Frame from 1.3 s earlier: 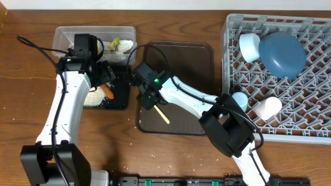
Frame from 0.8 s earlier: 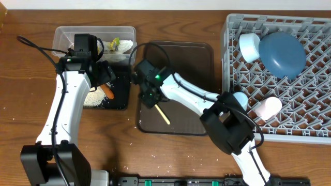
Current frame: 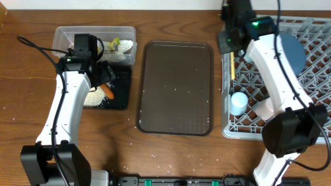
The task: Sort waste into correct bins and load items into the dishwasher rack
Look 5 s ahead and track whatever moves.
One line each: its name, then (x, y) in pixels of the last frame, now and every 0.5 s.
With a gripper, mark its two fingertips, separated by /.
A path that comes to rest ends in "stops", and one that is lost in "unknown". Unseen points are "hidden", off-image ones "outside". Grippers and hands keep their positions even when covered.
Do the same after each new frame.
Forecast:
yellow plastic spoon: (232, 59) (239, 64) (233, 74) stops
robot's left gripper: (79, 87)/(103, 76) (79, 87)/(103, 76) (79, 87)/(103, 76) (79, 87)/(103, 76) (79, 87)/(103, 76) (79, 87)/(103, 76) (79, 87)/(103, 76) (79, 87)/(103, 76) (79, 87)/(103, 76) (72, 76)/(97, 63) (65, 96)/(95, 88)
robot's right gripper: (230, 43)/(230, 43) (232, 43)/(246, 40) (229, 43)/(258, 38) (253, 69)/(290, 61) (292, 67)/outside (254, 91)/(288, 90) (242, 104)/(271, 103) (241, 106)/(270, 104) stops

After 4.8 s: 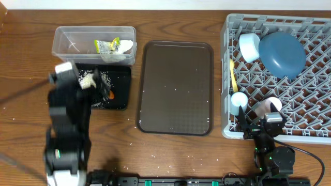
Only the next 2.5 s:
robot's left gripper: (66, 84)/(95, 74) (70, 107)/(99, 100) (75, 109)/(102, 102) (78, 110)/(105, 104) (81, 110)/(108, 104) (81, 110)/(108, 104)

